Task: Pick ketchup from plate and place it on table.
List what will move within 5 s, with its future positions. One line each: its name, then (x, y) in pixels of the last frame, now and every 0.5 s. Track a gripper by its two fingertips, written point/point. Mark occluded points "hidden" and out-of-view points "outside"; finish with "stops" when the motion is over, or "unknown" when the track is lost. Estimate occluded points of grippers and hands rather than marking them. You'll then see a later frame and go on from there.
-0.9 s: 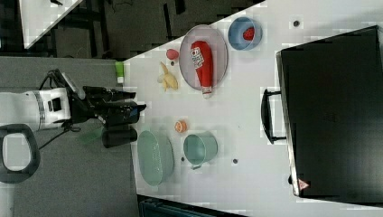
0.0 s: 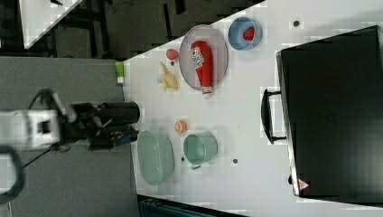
red ketchup bottle: (203, 66) (203, 66) (203, 66) (203, 66) (203, 66) (203, 66) (203, 66) (199, 66) (177, 68) (154, 70) (162, 87)
black robot gripper: (138, 134)/(130, 129) (159, 115)/(152, 112) (180, 96)/(173, 95) (198, 85)/(190, 83) (204, 75)/(197, 73) (209, 68)/(201, 66) (210, 67)/(203, 66) (207, 66)/(200, 66) (186, 71)/(177, 70) (164, 75)/(155, 75) (171, 95)/(162, 93)

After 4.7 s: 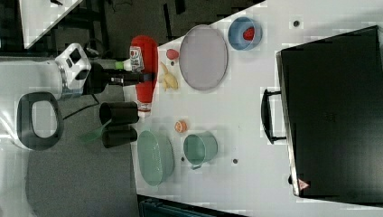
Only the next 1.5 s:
red ketchup bottle: (144, 71) (176, 100) (200, 120) (214, 125)
black robot gripper: (155, 77)/(145, 77) (184, 108)/(175, 106) (207, 128)/(198, 126) (221, 133)/(212, 130)

